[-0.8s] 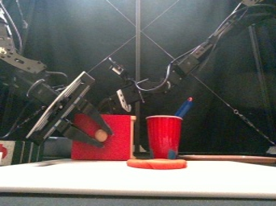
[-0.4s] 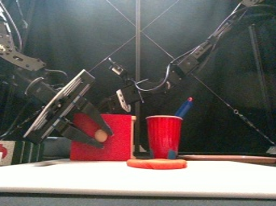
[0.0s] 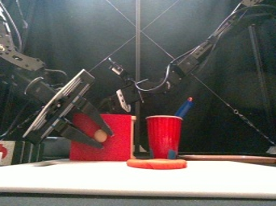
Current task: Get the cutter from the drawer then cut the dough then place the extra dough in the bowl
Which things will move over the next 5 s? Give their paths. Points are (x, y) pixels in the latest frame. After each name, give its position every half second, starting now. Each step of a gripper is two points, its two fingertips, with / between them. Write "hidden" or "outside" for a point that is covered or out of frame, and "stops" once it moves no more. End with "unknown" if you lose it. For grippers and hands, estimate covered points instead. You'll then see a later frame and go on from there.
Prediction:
round metal dough cutter: hidden hidden hidden hidden hidden hidden hidden hidden hidden (110, 121) (136, 118)
robot's left gripper: (89, 141)/(104, 123) (85, 143)/(106, 116) (78, 87)/(87, 56) (85, 44)/(79, 22) (82, 45)/(77, 28) (82, 43)/(76, 26) (82, 45)/(76, 28) (81, 49)/(76, 32) (79, 54)/(76, 37) (79, 55)/(76, 38) (80, 56)/(78, 40)
robot's right gripper: (94, 116)/(94, 116) (94, 116)/(94, 116) (94, 114)/(94, 114) (90, 88)/(90, 88) (108, 89)/(109, 91) (108, 104)/(112, 108) (109, 109)/(112, 112) (109, 118)/(112, 120) (107, 117)/(108, 117) (110, 76)/(110, 78) (152, 57)/(150, 59)

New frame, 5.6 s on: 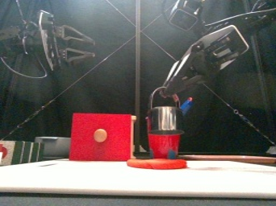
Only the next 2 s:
round metal dough cutter: (165, 114) (161, 124) (157, 135) (156, 135) (156, 138)
robot's right gripper: (171, 85)/(167, 87) (164, 93)/(160, 95) (161, 98)/(157, 100) (158, 99)/(155, 101) (159, 102)/(155, 104)

